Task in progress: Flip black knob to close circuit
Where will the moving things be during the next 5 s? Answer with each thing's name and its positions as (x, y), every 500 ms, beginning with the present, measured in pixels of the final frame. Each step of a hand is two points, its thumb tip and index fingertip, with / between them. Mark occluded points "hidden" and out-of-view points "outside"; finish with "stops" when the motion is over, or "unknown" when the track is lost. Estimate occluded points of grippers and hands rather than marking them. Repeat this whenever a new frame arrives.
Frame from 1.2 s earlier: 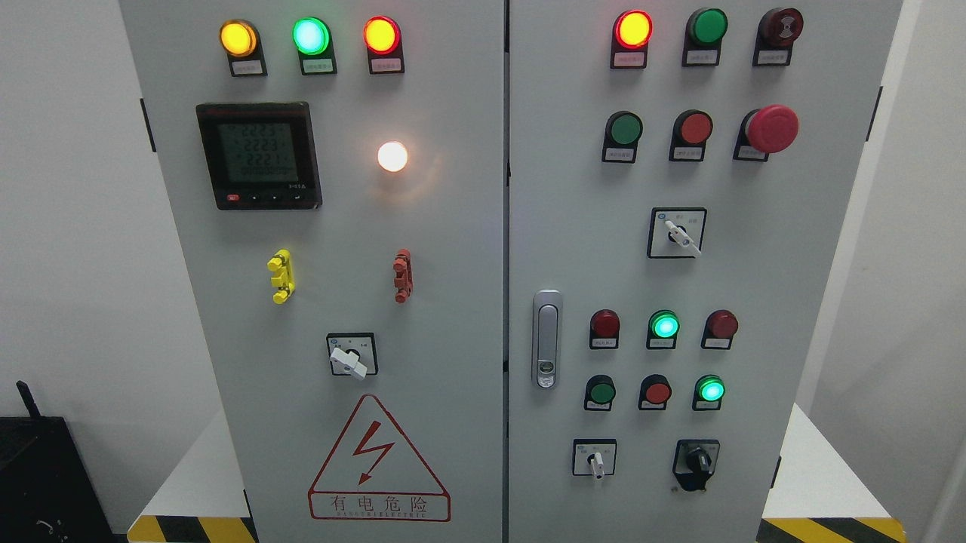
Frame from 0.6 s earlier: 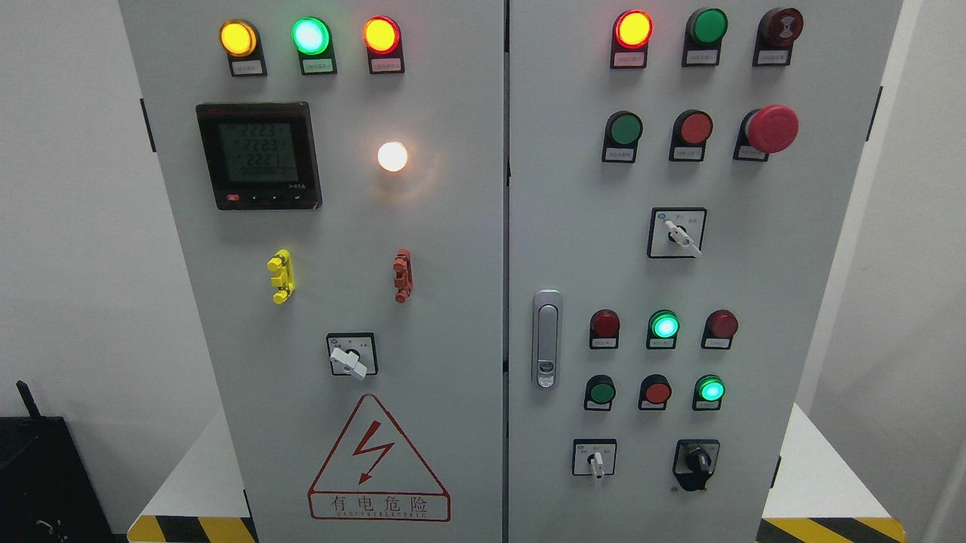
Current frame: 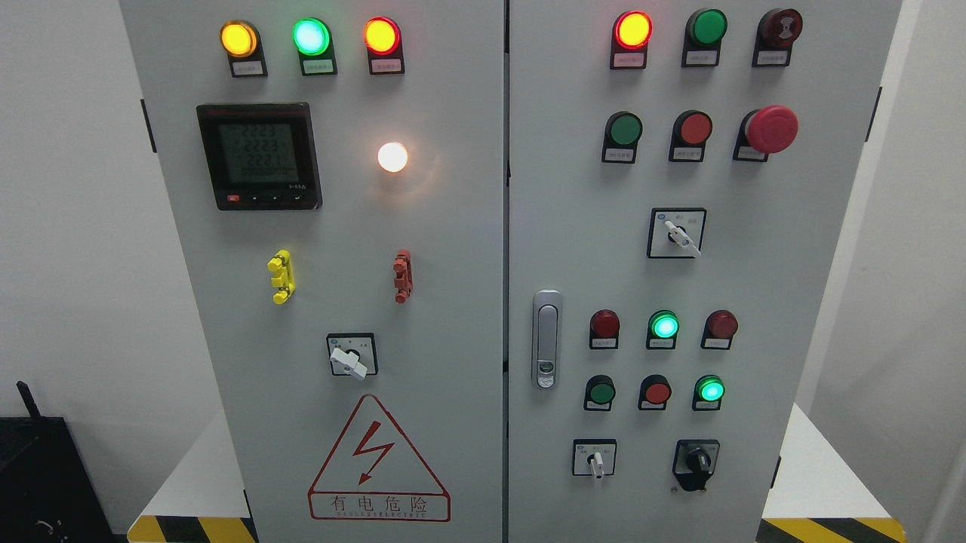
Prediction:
right robot hand: outside outside outside (724, 541)/(786, 532) (708, 535)/(774, 516) (688, 526)/(754, 502) (678, 517)/(741, 494) (671, 506)/(732, 485) (669, 496)/(726, 477) (676, 490)/(737, 474) (684, 486)/(746, 471)

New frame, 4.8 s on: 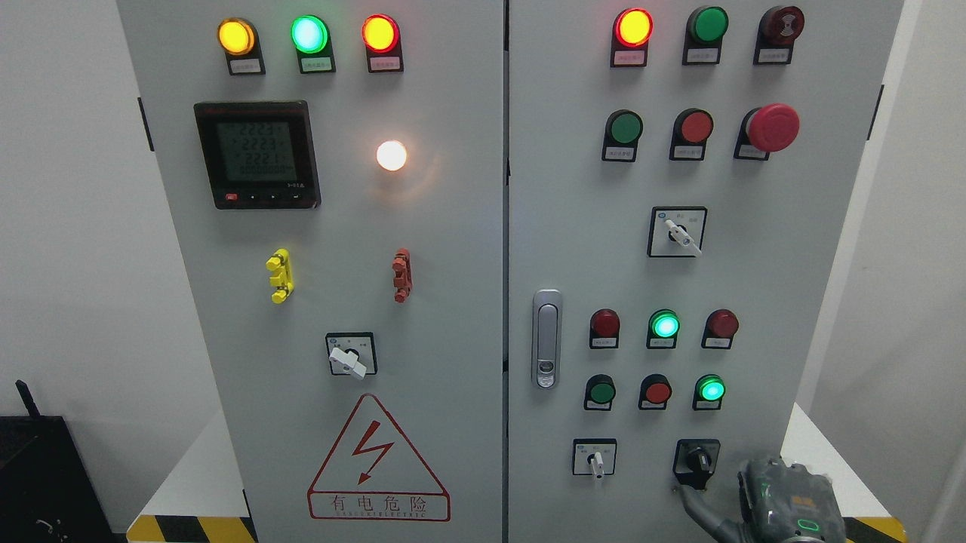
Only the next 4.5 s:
right robot hand: (681, 487)/(744, 472) (688, 486)/(750, 471) (695, 488)/(757, 472) (703, 488)/(764, 472) (708, 486)/(770, 471) (701, 490)/(762, 479) (694, 495)/(753, 487) (690, 516)/(743, 516) outside outside

